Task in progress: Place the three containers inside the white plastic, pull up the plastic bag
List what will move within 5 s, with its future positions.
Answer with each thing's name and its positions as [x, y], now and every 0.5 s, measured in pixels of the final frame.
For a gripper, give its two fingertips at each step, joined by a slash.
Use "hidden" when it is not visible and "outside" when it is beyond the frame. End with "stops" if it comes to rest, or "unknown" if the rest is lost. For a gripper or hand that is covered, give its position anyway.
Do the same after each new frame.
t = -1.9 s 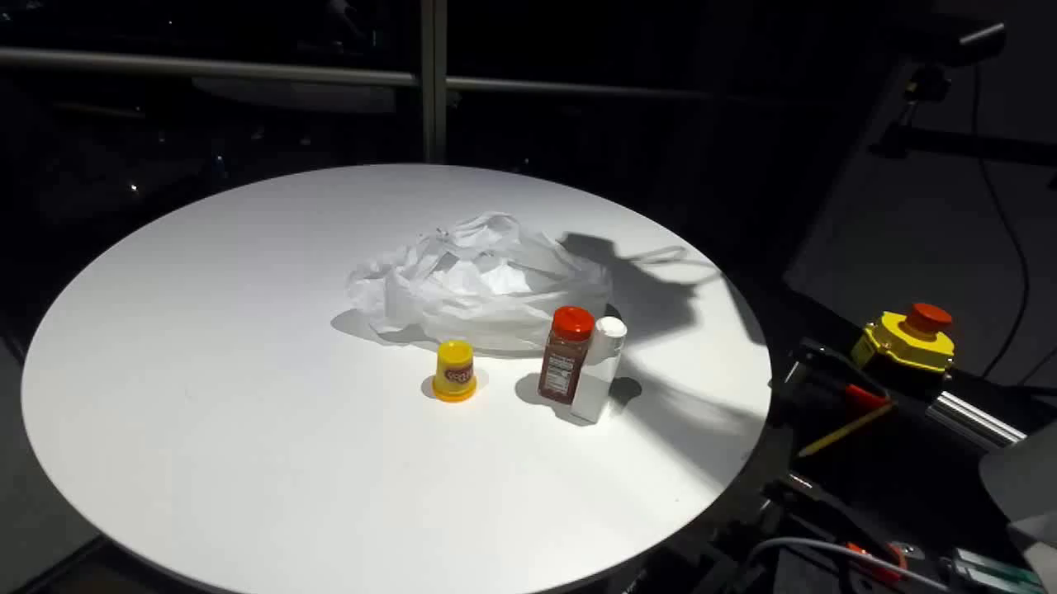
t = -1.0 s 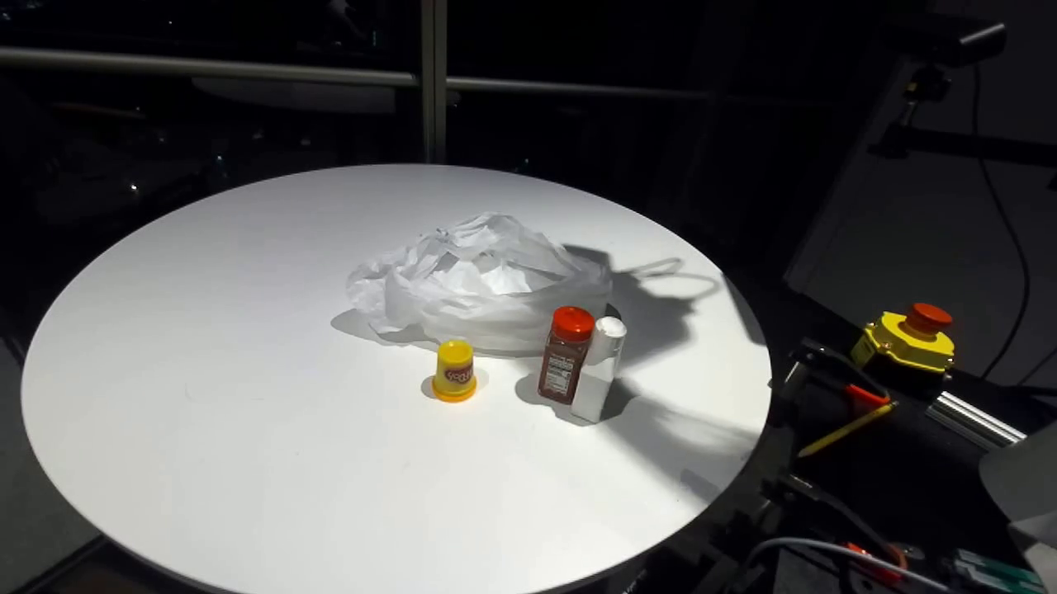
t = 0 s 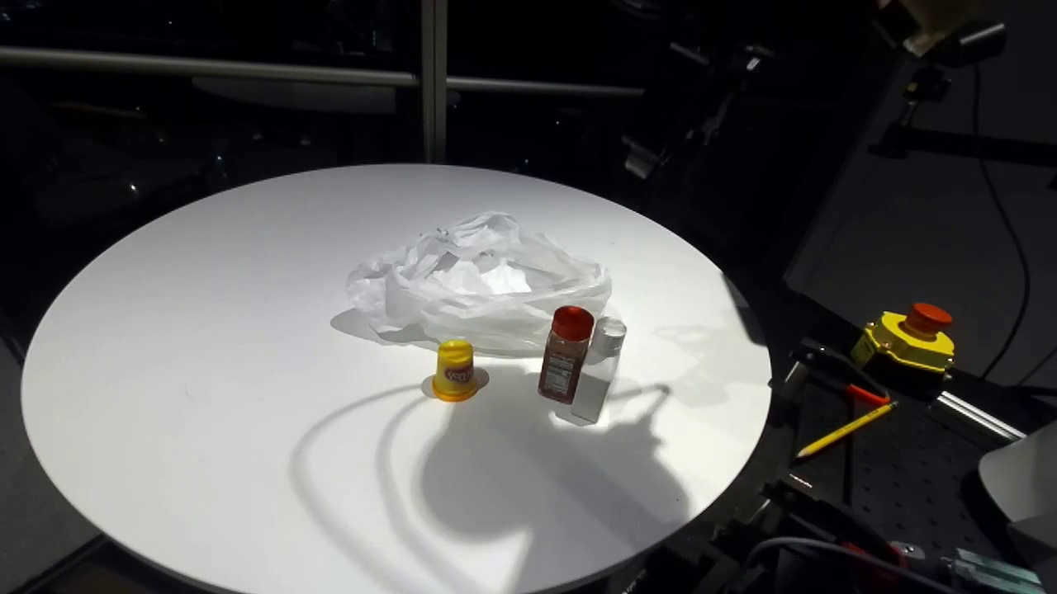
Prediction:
red-capped spice jar: [565, 355] [565, 355] [565, 355] [565, 354] [567, 353] [569, 351] [566, 325] [527, 209] [512, 224] [497, 240] [485, 251]
gripper: [666, 178]/[627, 201] [642, 272]/[608, 312] [623, 302]/[586, 339] [613, 292]/[575, 327] [599, 305]/[558, 339] [583, 318]/[559, 340] [584, 304]/[560, 320] [544, 172]/[509, 178] [533, 165]/[500, 170] [513, 216]/[482, 220] [499, 230]/[469, 233]

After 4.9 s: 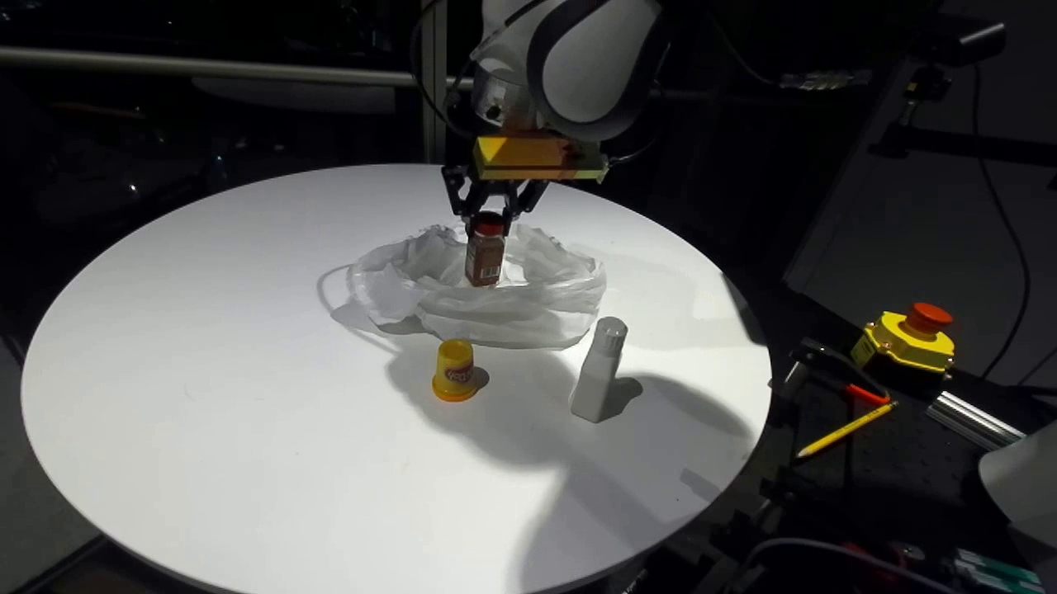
white bottle: [598, 371] [598, 371] [598, 371] [598, 371] [598, 371] [598, 371] [598, 371] [604, 369] [629, 360] stops
gripper: [500, 231]/[470, 233] [505, 191]/[451, 193] [594, 135]/[534, 145] [663, 203]/[613, 217] [671, 274]/[625, 294] [646, 302]/[603, 328] [631, 328]/[588, 358] [617, 317]/[590, 337] [622, 323]/[617, 328] [610, 301]/[593, 314] [632, 280]/[597, 316]

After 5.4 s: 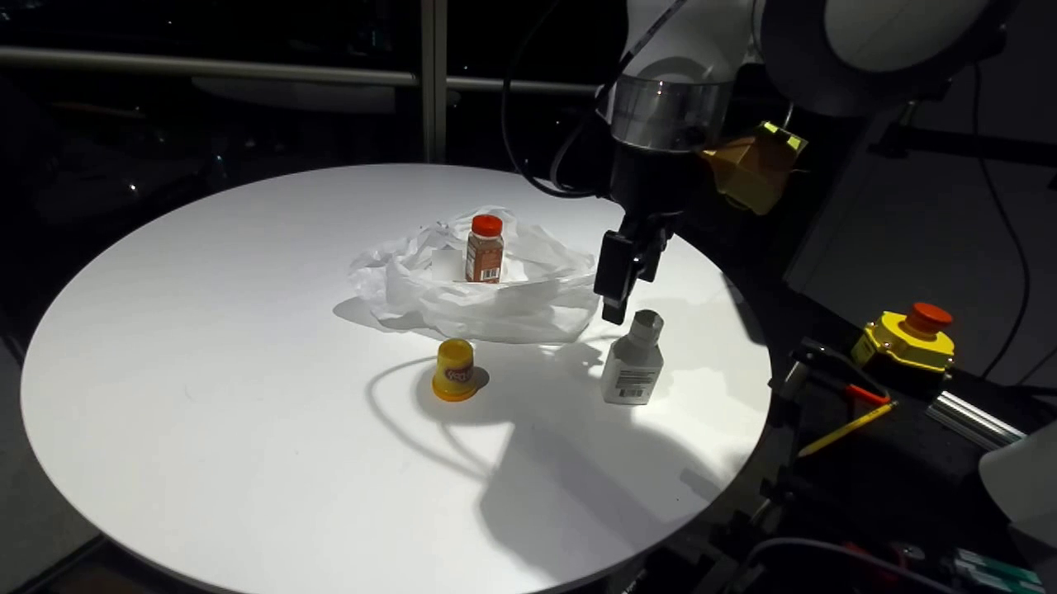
white bottle: [634, 361] [634, 361] [634, 361] [623, 334] [571, 226] [519, 204] [503, 243] [475, 284] [466, 290] stops
gripper: [641, 279]/[613, 319] [654, 292]/[636, 333] [656, 311]/[647, 341] [647, 314]/[642, 329] [597, 175]/[584, 183] [541, 178]/[524, 187] [526, 207]/[508, 219] [544, 164]/[501, 189] [568, 146]/[503, 160] [527, 246]/[445, 251] [496, 338]/[414, 347]

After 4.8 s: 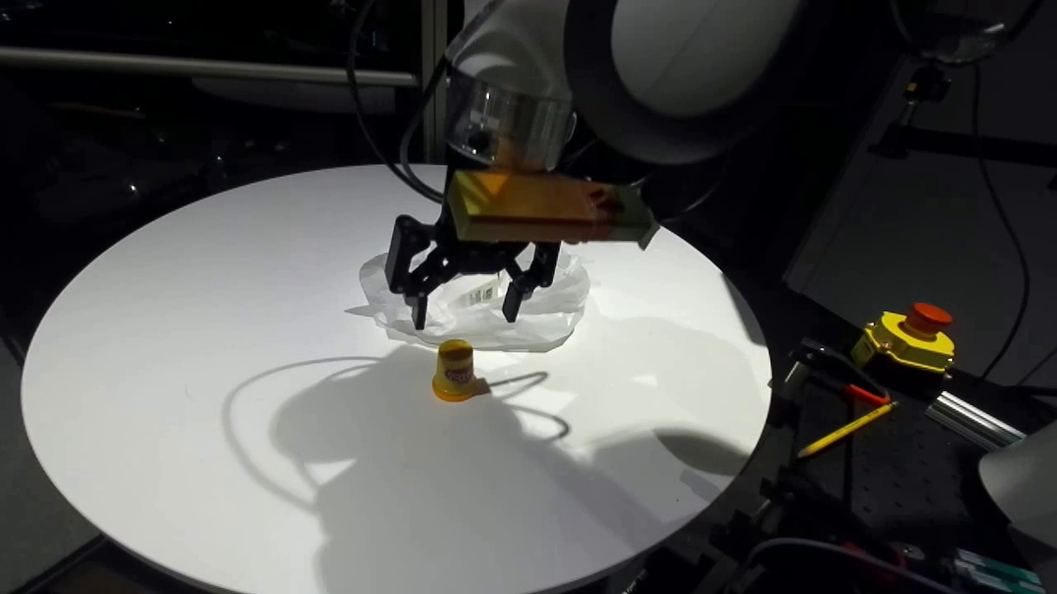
yellow Play-Doh tub: [454, 371] [454, 371] [453, 371] [451, 367] [449, 298] [475, 182] [504, 216] [507, 213] [512, 227] [515, 258] [509, 281]
gripper: [504, 314]/[421, 322] [483, 342]/[402, 349] [485, 351]/[406, 360] [469, 358]/[431, 363] [460, 277]/[424, 279] [493, 172]/[462, 169] [520, 206]/[493, 207] [522, 205]/[496, 205] [527, 216]/[503, 215] [538, 243]/[515, 245] [545, 233]/[499, 235]

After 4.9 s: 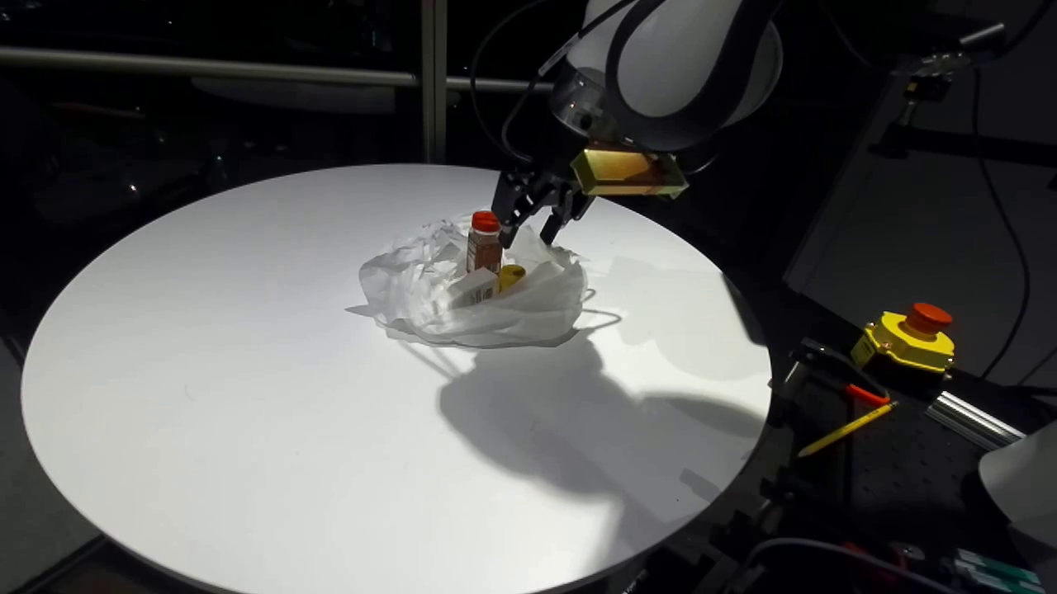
white plastic bag: [474, 282] [474, 282] [474, 282] [474, 282] [474, 282] [474, 282] [474, 282] [474, 282] [480, 273] [487, 244] [484, 238]
gripper: [541, 241]/[505, 245] [581, 210]/[524, 203] [604, 232]/[547, 208] [606, 249]/[555, 222] [619, 274]/[570, 247] [602, 271]/[561, 242] [574, 265]/[560, 253] [567, 247]/[567, 246] [562, 194]/[562, 194] [562, 97]/[562, 97] [548, 41]/[547, 40]

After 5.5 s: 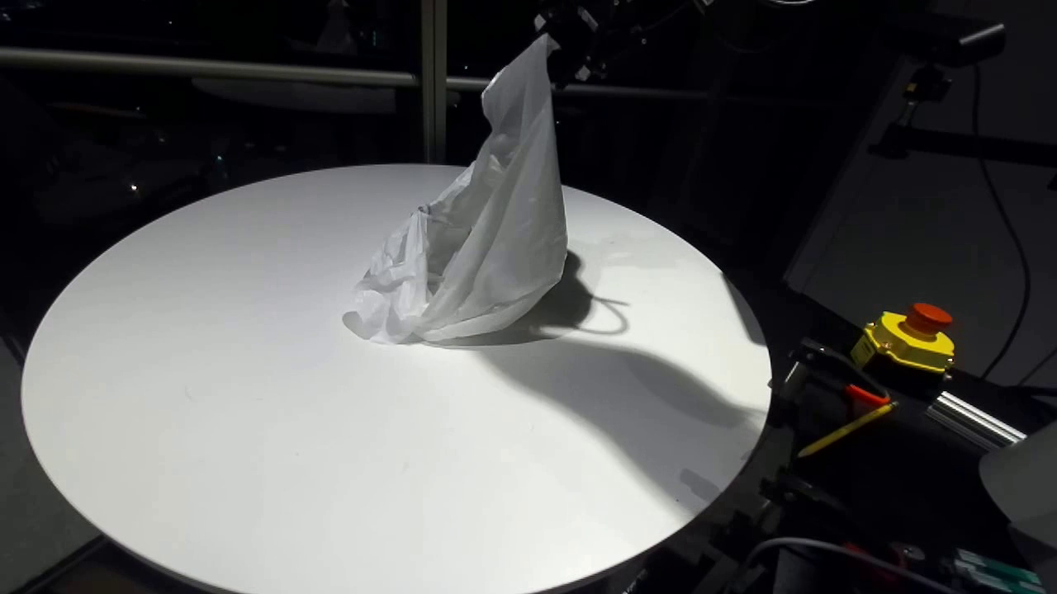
gripper: [559, 90]/[529, 58] [568, 69]/[502, 13] outside [495, 86]/[396, 104] [446, 223]/[370, 250] [405, 236]/[342, 275] [375, 238]/[340, 290] [399, 233]/[388, 284] [415, 244]/[412, 280] [386, 276]/[386, 285] [369, 296]/[369, 303]

